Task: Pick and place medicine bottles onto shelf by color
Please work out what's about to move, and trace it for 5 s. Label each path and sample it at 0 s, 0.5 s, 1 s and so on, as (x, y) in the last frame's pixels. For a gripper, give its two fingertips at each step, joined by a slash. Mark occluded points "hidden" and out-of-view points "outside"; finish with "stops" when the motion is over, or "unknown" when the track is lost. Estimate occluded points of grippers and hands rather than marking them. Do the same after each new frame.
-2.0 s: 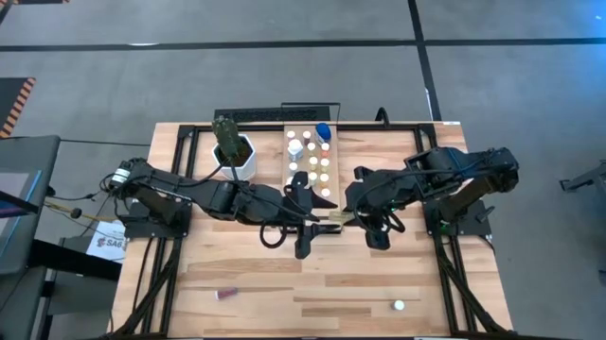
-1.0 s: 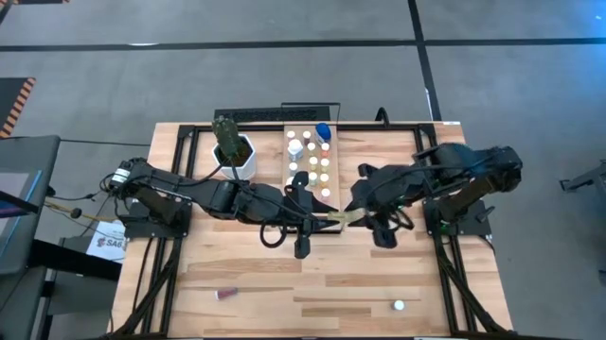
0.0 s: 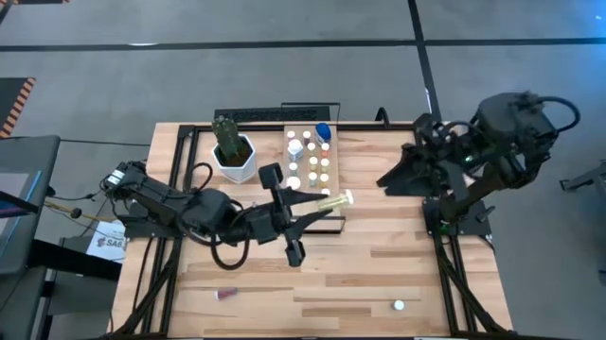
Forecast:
pale yellow medicine bottle: (335, 201) (333, 203) (330, 205) (332, 204) (350, 189) (361, 180) hidden hidden hidden hidden hidden
robot's left gripper: (328, 198)/(331, 207) (325, 206)/(328, 216) (324, 204)/(327, 213) (323, 203)/(326, 213) (319, 190)/(327, 211) (278, 172)/(296, 187) (255, 172)/(273, 183) (231, 149)/(248, 162) (211, 130)/(229, 144) stops
robot's right gripper: (385, 193)/(377, 185) (351, 202)/(345, 194) (337, 214)/(331, 205) (335, 211)/(332, 207) (352, 198)/(347, 195) (366, 170)/(367, 162) (342, 169)/(343, 160) (316, 182)/(319, 173) (313, 189)/(317, 182) (311, 199)/(315, 192) (309, 205)/(314, 198)

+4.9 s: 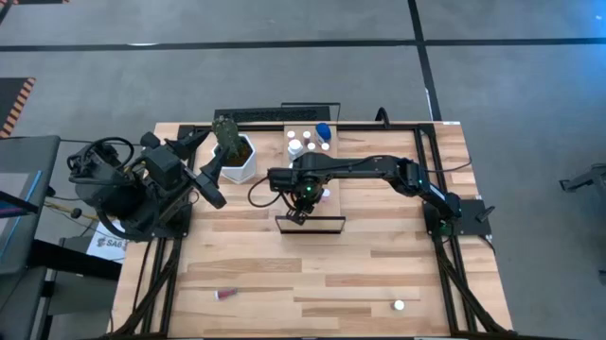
robot's left gripper: (211, 132)/(229, 146) (211, 132)/(229, 146) (211, 132)/(229, 146) (211, 132)/(229, 146) (211, 133)/(230, 147) (211, 133)/(230, 147) (211, 133)/(230, 147) (235, 151)/(249, 169) (285, 164)/(294, 185) (304, 175)/(310, 203) (314, 178)/(320, 204)
robot's right gripper: (310, 206)/(314, 199) (305, 204)/(310, 198) (304, 202)/(310, 196) (304, 196)/(311, 192) (306, 201)/(312, 196) (320, 203)/(326, 198) (310, 201)/(315, 195) (313, 185)/(317, 179) (322, 193)/(323, 186) (323, 203)/(322, 195) (320, 202)/(318, 194)

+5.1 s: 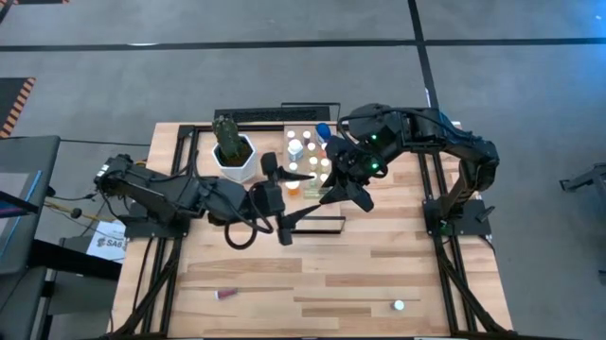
pale yellow medicine bottle: (317, 192) (318, 194) (317, 194) (319, 187) (320, 182) (319, 179) (318, 177) stops
robot's left gripper: (314, 178)/(320, 204) (316, 190)/(318, 198) (316, 193)/(318, 201) (315, 189)/(317, 196) (317, 184)/(319, 191) (316, 178)/(318, 186) (315, 173)/(317, 181) stops
robot's right gripper: (320, 203)/(319, 195) (321, 202)/(320, 194) (318, 200)/(316, 192) (317, 195)/(315, 187) (326, 182)/(323, 170) (330, 179)/(326, 166) (331, 175)/(326, 162) (333, 181)/(327, 168) (332, 179)/(325, 166) (332, 180)/(325, 167) (321, 181)/(317, 172)

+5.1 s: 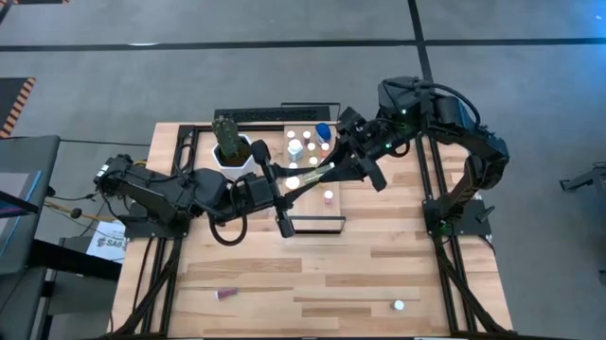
pale yellow medicine bottle: (318, 173) (318, 170) (318, 172) (318, 172) (323, 163) (329, 154) hidden hidden hidden hidden hidden
robot's left gripper: (316, 169)/(319, 177) (316, 168)/(319, 176) (316, 169)/(318, 176) (316, 169)/(318, 176) (314, 166)/(320, 181) (265, 145)/(284, 164) (249, 161)/(266, 177) (246, 166)/(263, 182) stops
robot's right gripper: (321, 181)/(317, 173) (321, 176)/(318, 169) (328, 177)/(323, 167) (327, 176)/(324, 169) (326, 174)/(323, 167) (333, 159)/(335, 152) (318, 184)/(322, 176) (313, 199)/(317, 191) stops

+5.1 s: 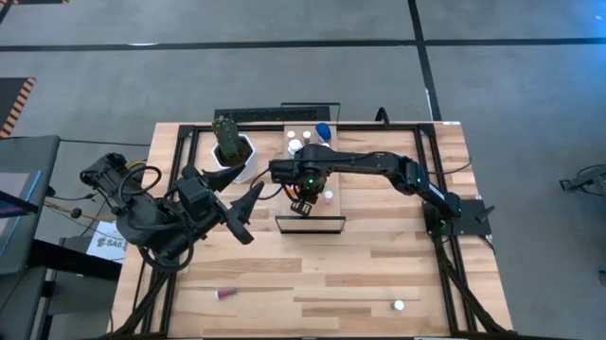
robot's left gripper: (246, 165)/(263, 182) (246, 165)/(263, 182) (243, 161)/(261, 179) (234, 152)/(253, 171) (227, 146)/(246, 164) stops

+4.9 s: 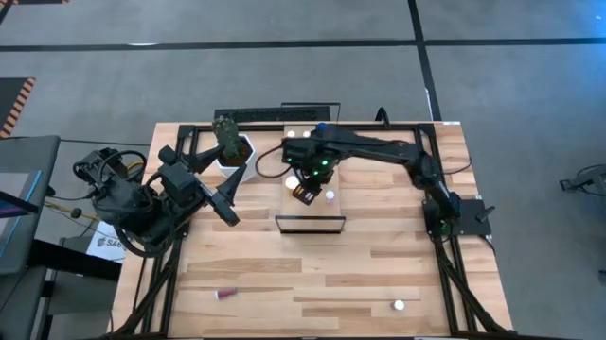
robot's left gripper: (227, 146)/(246, 164) (231, 152)/(248, 167) (287, 211)/(295, 229) (291, 259)/(294, 281) (286, 258)/(290, 278) (281, 242)/(288, 259) (284, 237)/(291, 252) (283, 237)/(291, 251) stops
robot's right gripper: (313, 193)/(319, 184) (352, 198)/(356, 186) (399, 240)/(402, 228) outside/(402, 332) (418, 322)/(416, 307) (418, 312)/(415, 294) (407, 315)/(402, 298) (404, 309)/(399, 292) (402, 310)/(396, 294) (401, 312)/(395, 296) (398, 314)/(392, 300)

